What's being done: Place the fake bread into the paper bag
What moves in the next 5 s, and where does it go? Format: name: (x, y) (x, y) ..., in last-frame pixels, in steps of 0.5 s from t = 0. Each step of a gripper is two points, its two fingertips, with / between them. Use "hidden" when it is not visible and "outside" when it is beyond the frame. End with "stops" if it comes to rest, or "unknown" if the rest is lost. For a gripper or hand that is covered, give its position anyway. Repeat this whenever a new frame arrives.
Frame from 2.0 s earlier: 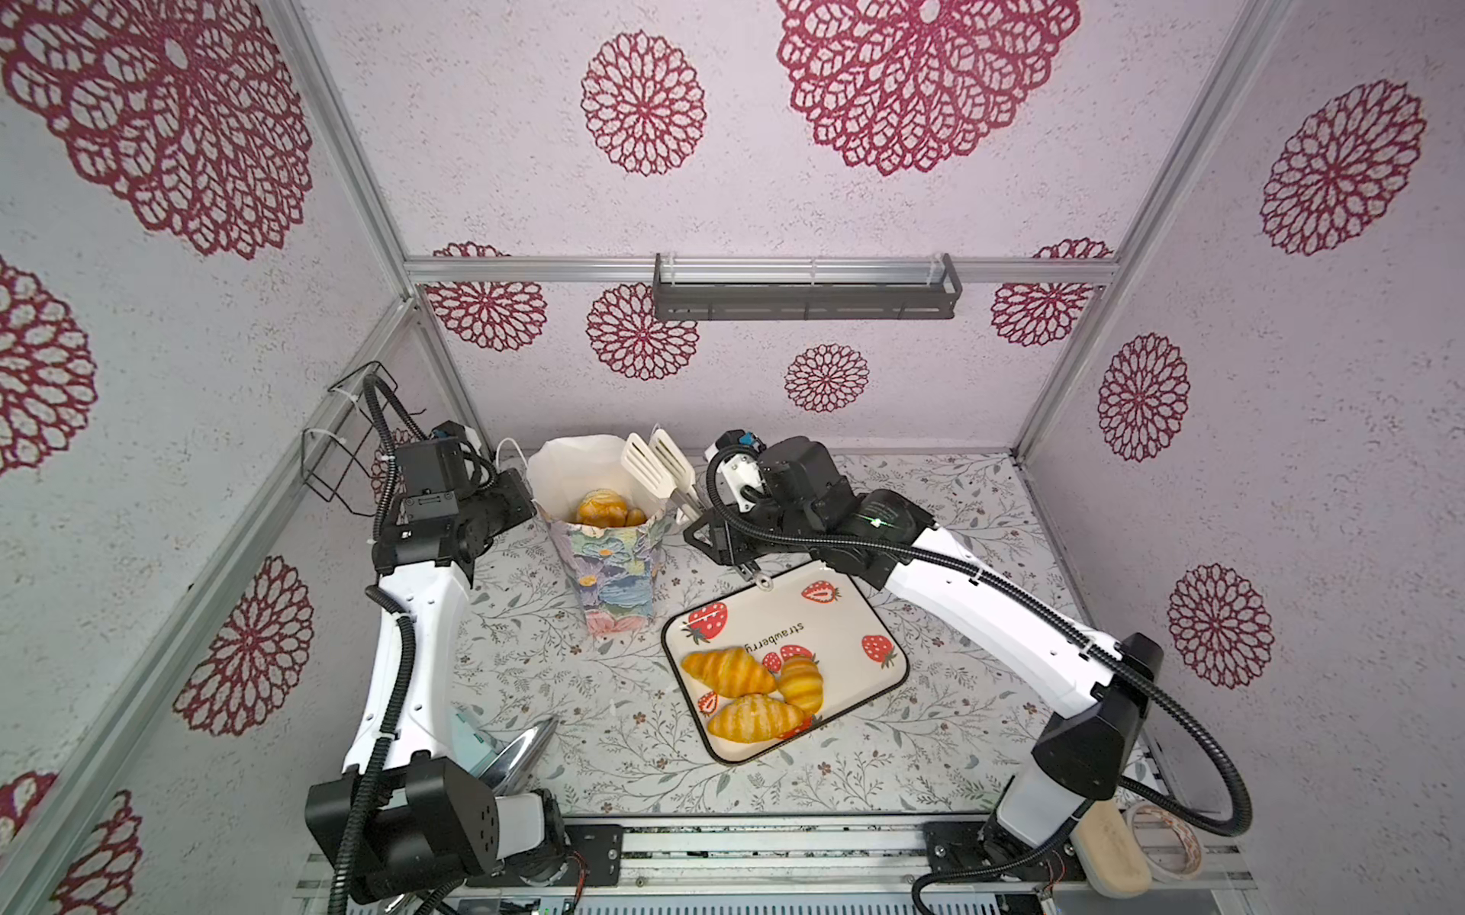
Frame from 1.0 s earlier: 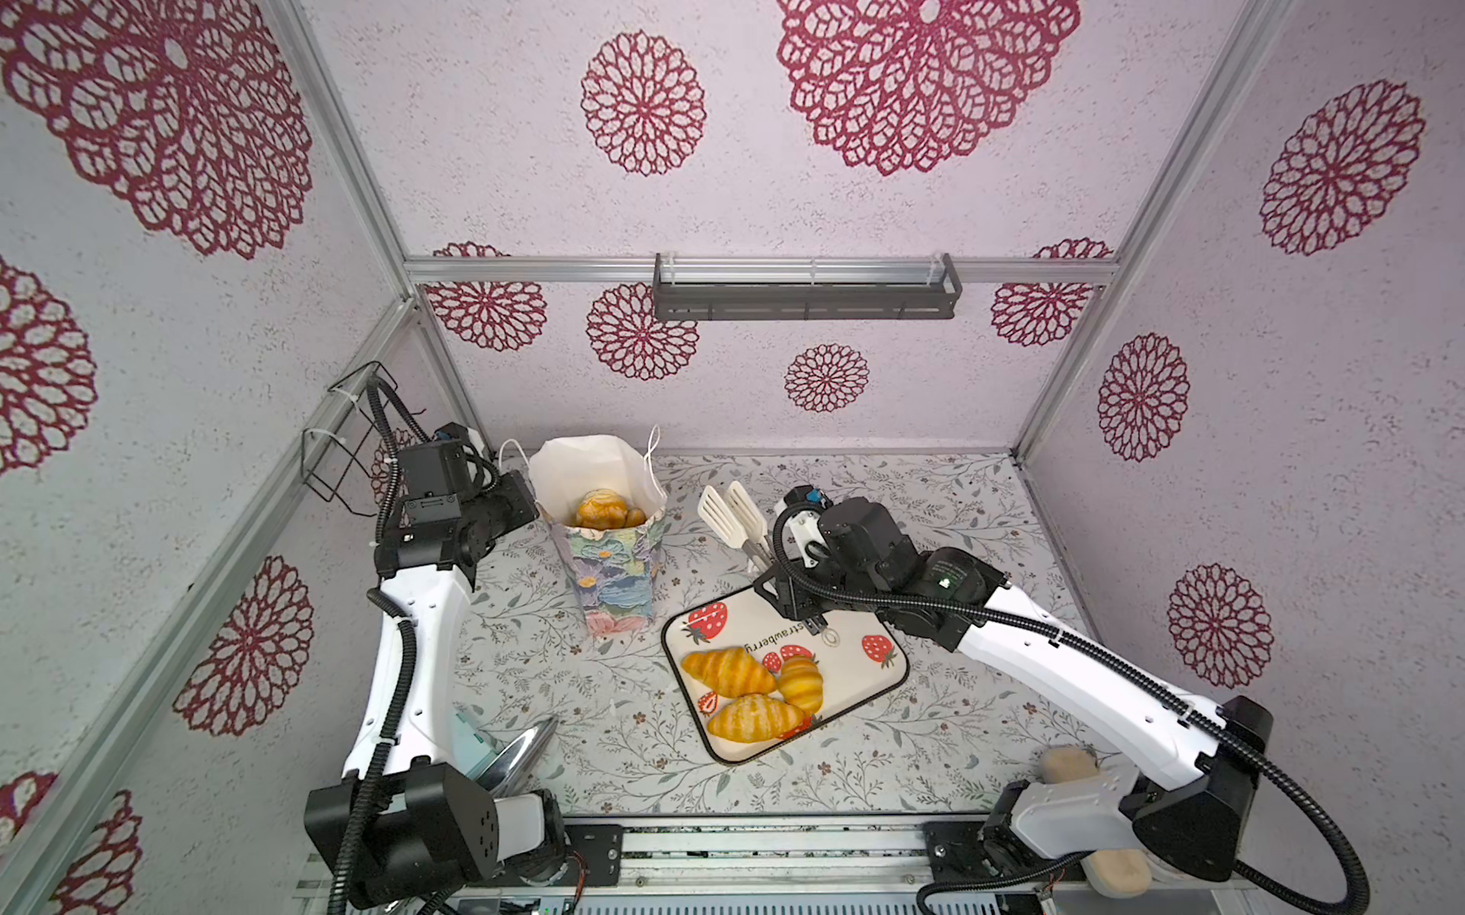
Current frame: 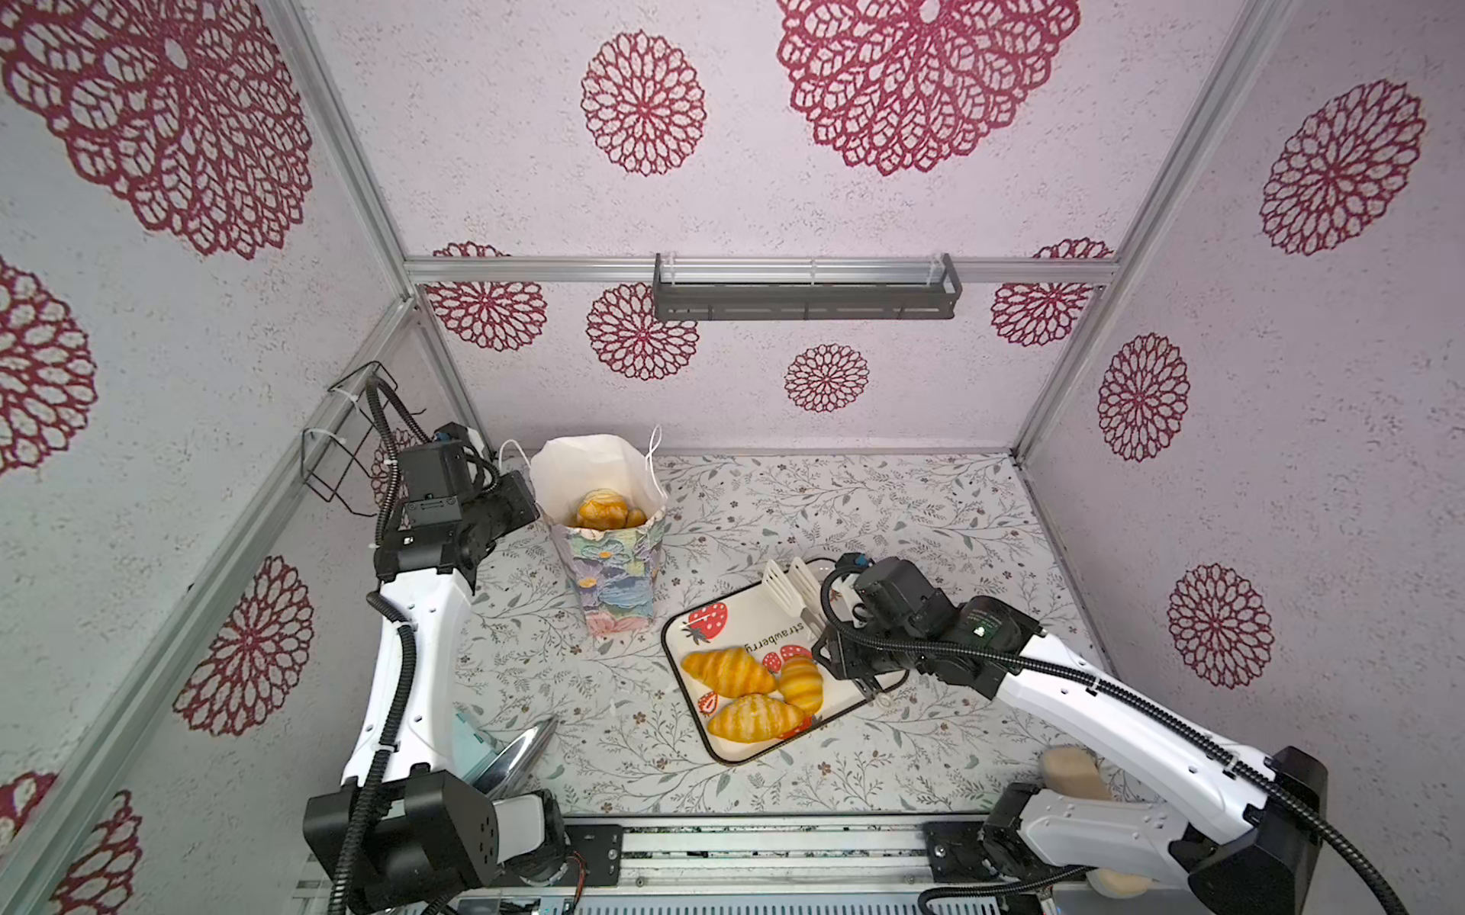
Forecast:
small round bread: (799, 686) (799, 686) (799, 686) (799, 686) (799, 686) (799, 683) (799, 682) (801, 675) (787, 644) (764, 607) (729, 564)
robot's right gripper: (814, 653)/(836, 650) (837, 689)/(860, 686) (843, 708)/(872, 707) (841, 726)/(872, 724) (834, 728)/(865, 727) (832, 737)/(862, 736) (832, 741)/(860, 740) (838, 736)/(861, 735) (830, 705)/(851, 703) (800, 669)/(821, 667) (772, 629)/(791, 625)

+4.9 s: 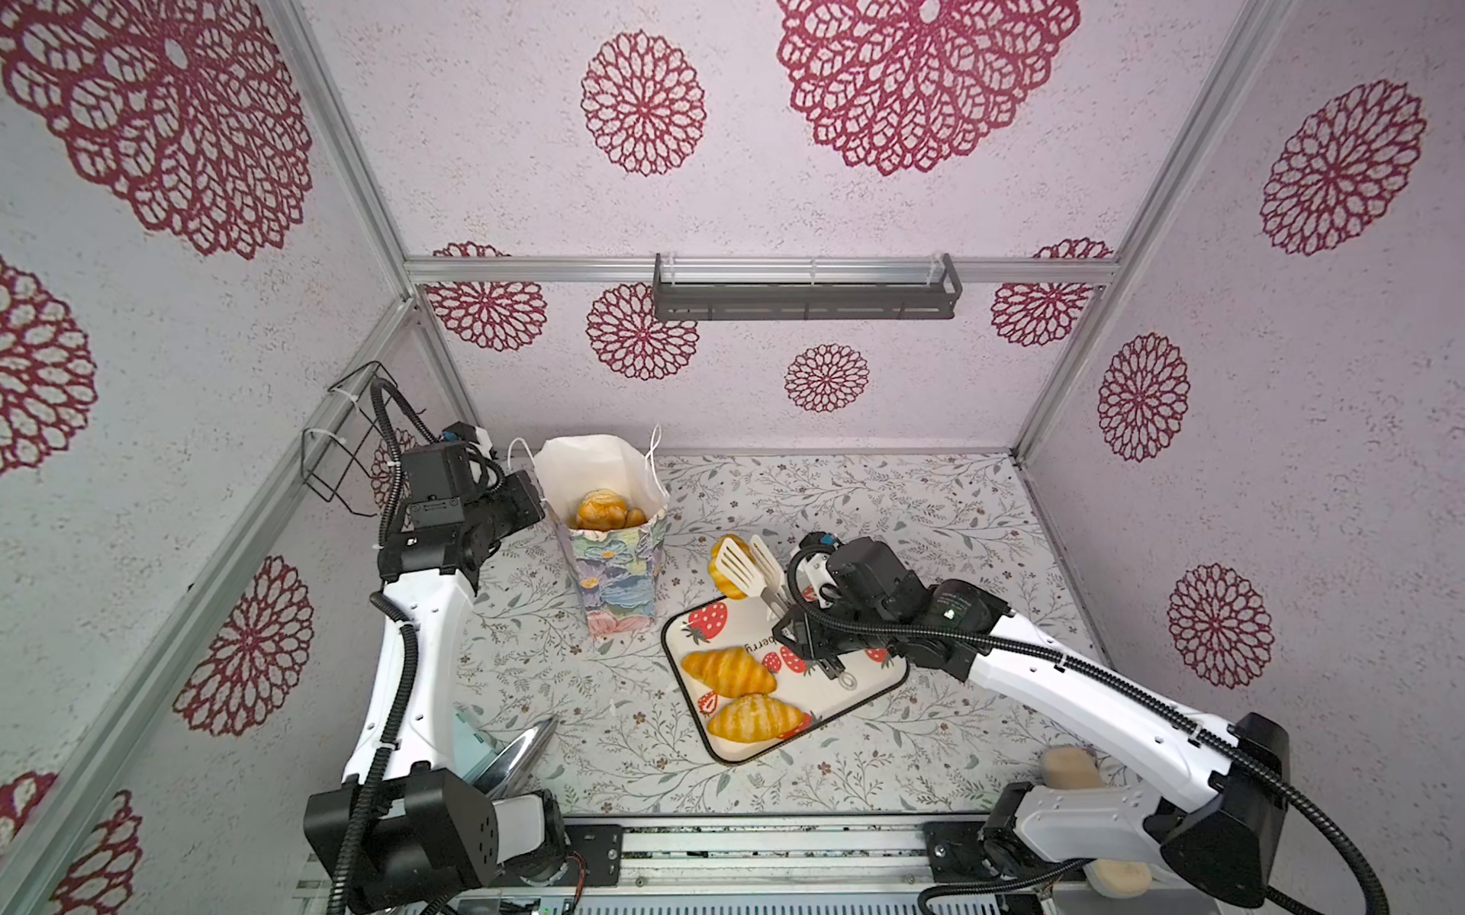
small round bread: (732, 567) (707, 542) (669, 518) (630, 493) (599, 474) (598, 479) (605, 483) (614, 486) (618, 489) (610, 505) (604, 515)
robot's right gripper: (775, 633)/(794, 630) (756, 611)/(775, 605) (723, 587)/(742, 581) (682, 557)/(700, 549) (658, 550)/(677, 542) (655, 549)/(675, 541) (662, 551)/(682, 544) stops

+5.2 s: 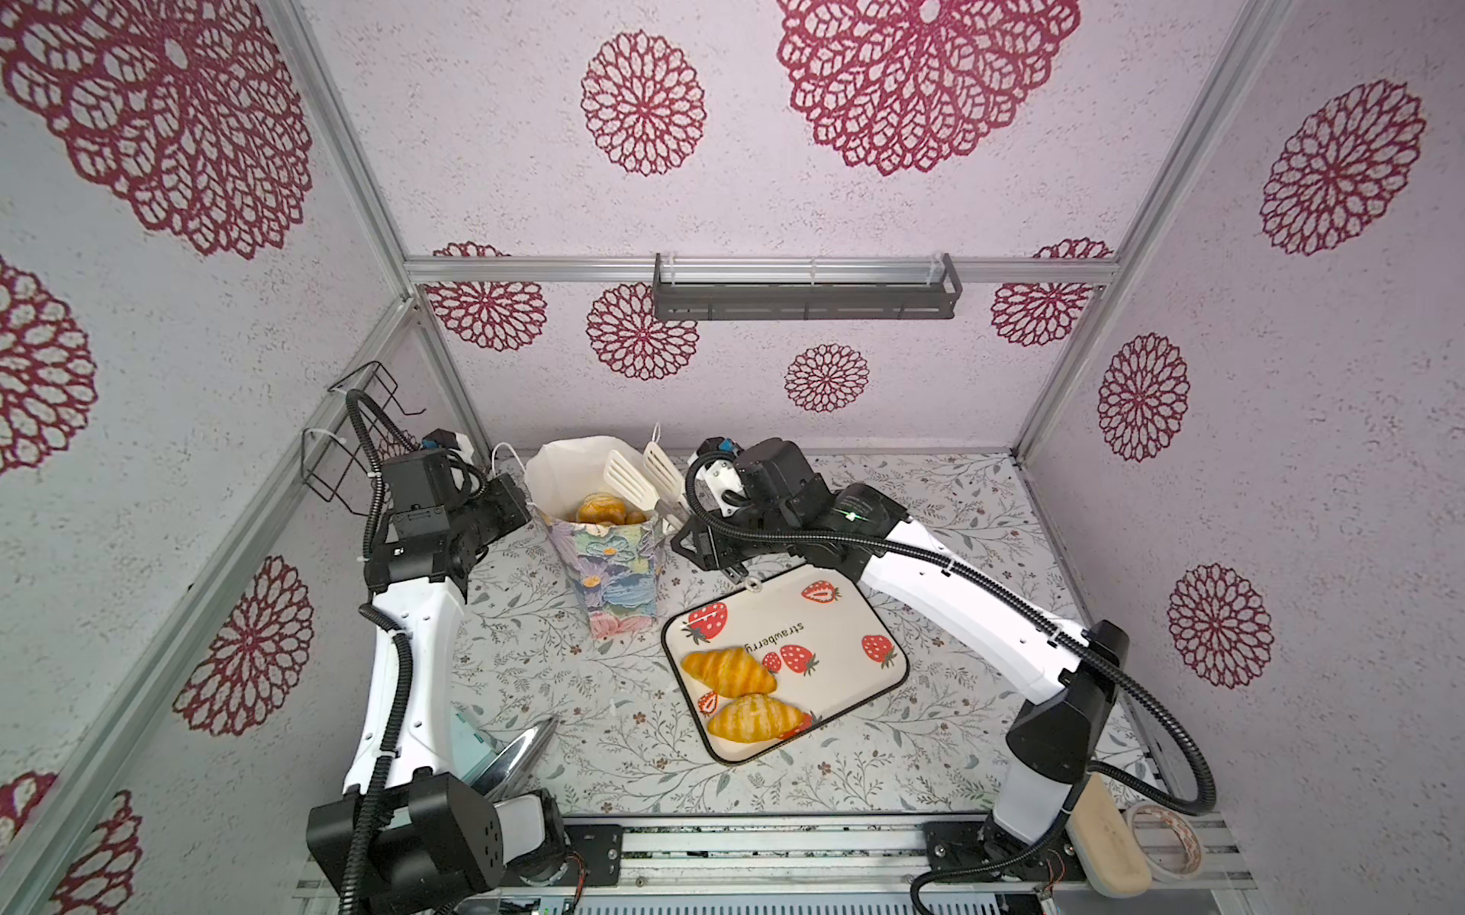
robot's right gripper: (674, 543)/(698, 536) (723, 563)/(748, 555) (761, 600)/(787, 593) (786, 639)/(812, 633) (797, 673)/(824, 666) (801, 691)/(828, 683) (795, 706)/(825, 696) (788, 718)/(817, 705) (783, 726)/(812, 711) stops

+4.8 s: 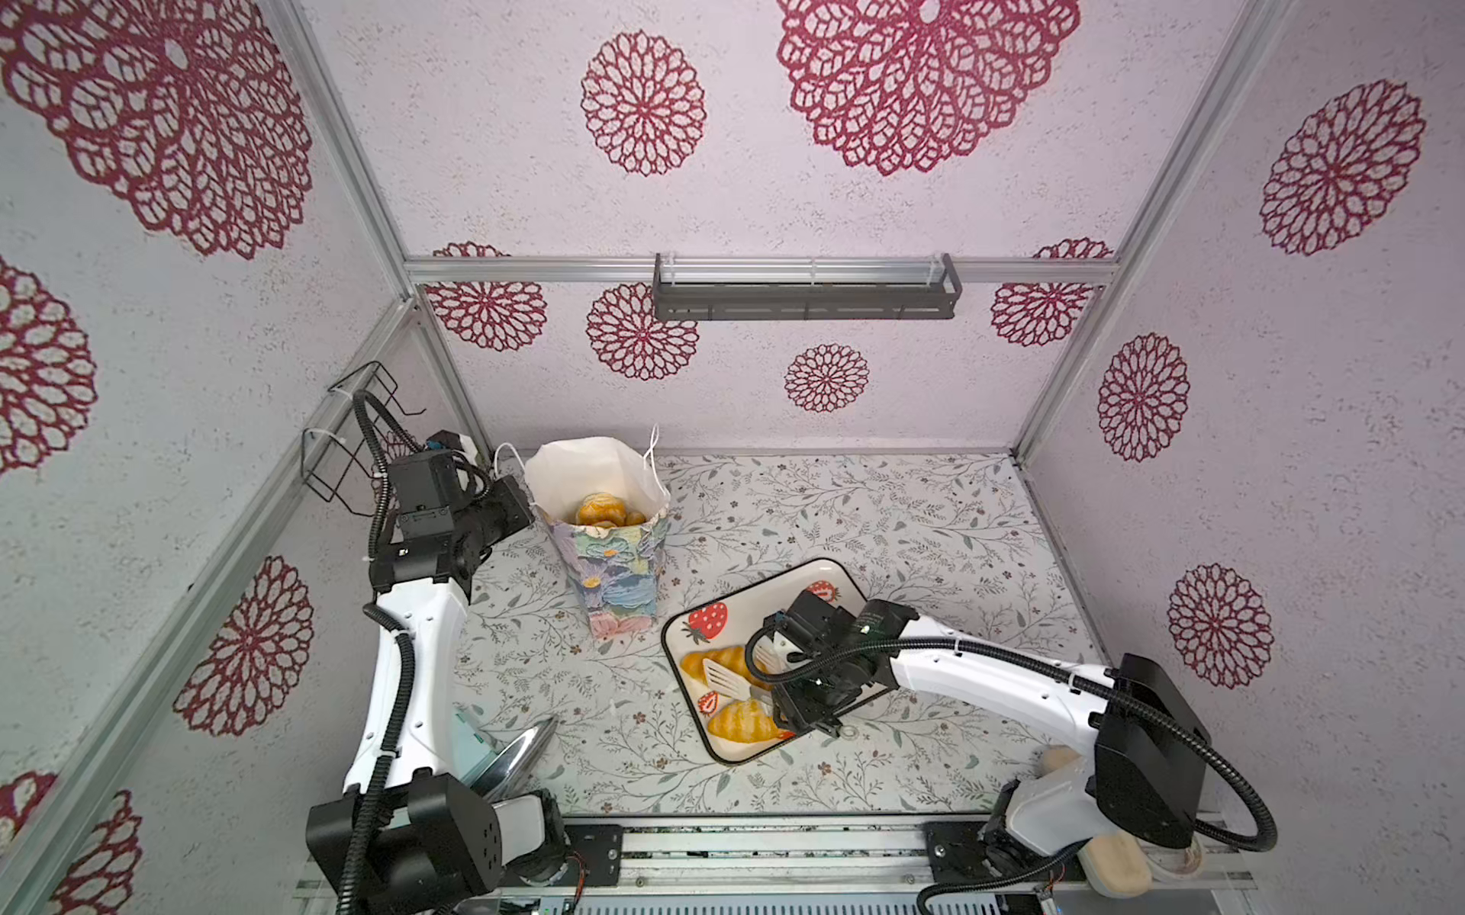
golden croissant: (726, 668) (726, 668) (726, 668) (731, 651) (735, 635) (741, 613) (740, 586) (731, 559) (722, 532) (699, 510) (668, 488)
robot's right gripper: (777, 725)/(805, 709) (778, 726)/(806, 709) (781, 724)/(805, 709) (784, 720)/(805, 707) (795, 697)/(815, 686) (799, 675)/(820, 667) (794, 657)/(815, 650) (786, 634)/(807, 628) (778, 613)/(800, 607) (768, 593)/(789, 586) (731, 578)/(751, 571)

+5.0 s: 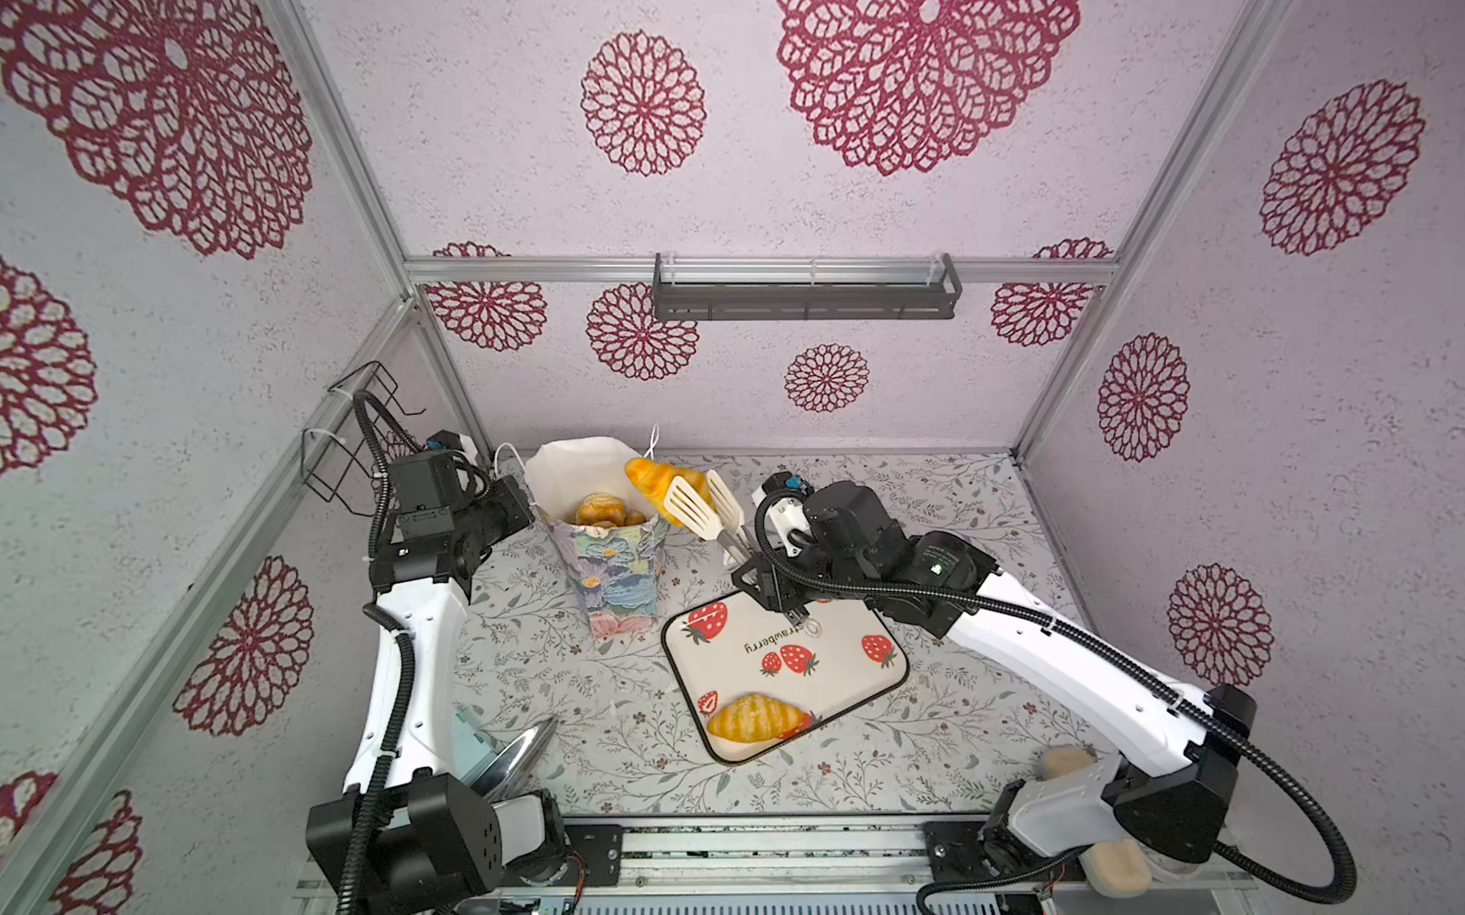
golden croissant: (671, 490) (624, 466) (581, 446) (565, 441) (595, 446) (593, 456) (599, 486) (607, 508) stops
robot's right gripper: (734, 579)/(754, 572) (698, 559)/(718, 552) (654, 535)/(673, 529) (634, 521)/(653, 515) (650, 519)/(671, 515) (650, 519)/(675, 516) (649, 519)/(676, 515) (648, 512)/(674, 508) (657, 507)/(684, 501) (690, 508)/(718, 500) (754, 551)/(783, 542)

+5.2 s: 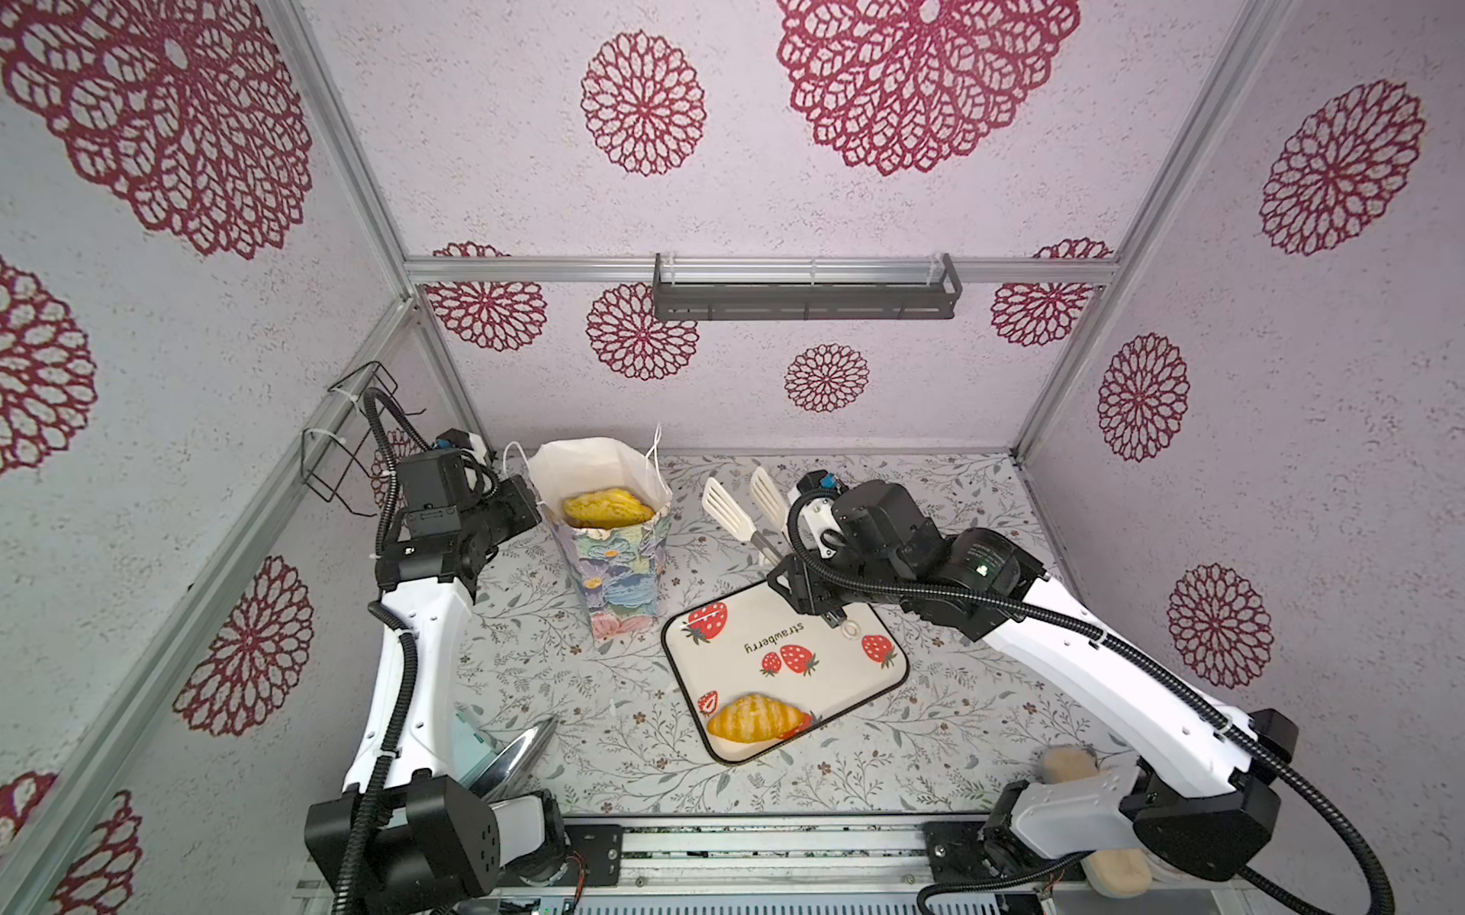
golden croissant: (758, 718) (758, 718) (758, 718) (758, 718) (758, 718) (758, 718) (758, 718) (757, 714) (755, 702) (737, 635) (711, 574)
robot's right gripper: (770, 579)/(799, 570) (798, 650)/(827, 639) (804, 690)/(832, 675) (806, 714)/(836, 696) (800, 743)/(828, 719) (804, 762)/(831, 733) (811, 769)/(837, 738) (812, 764)/(833, 736) (816, 748)/(834, 727) (799, 691)/(818, 677) (769, 649)/(790, 636)

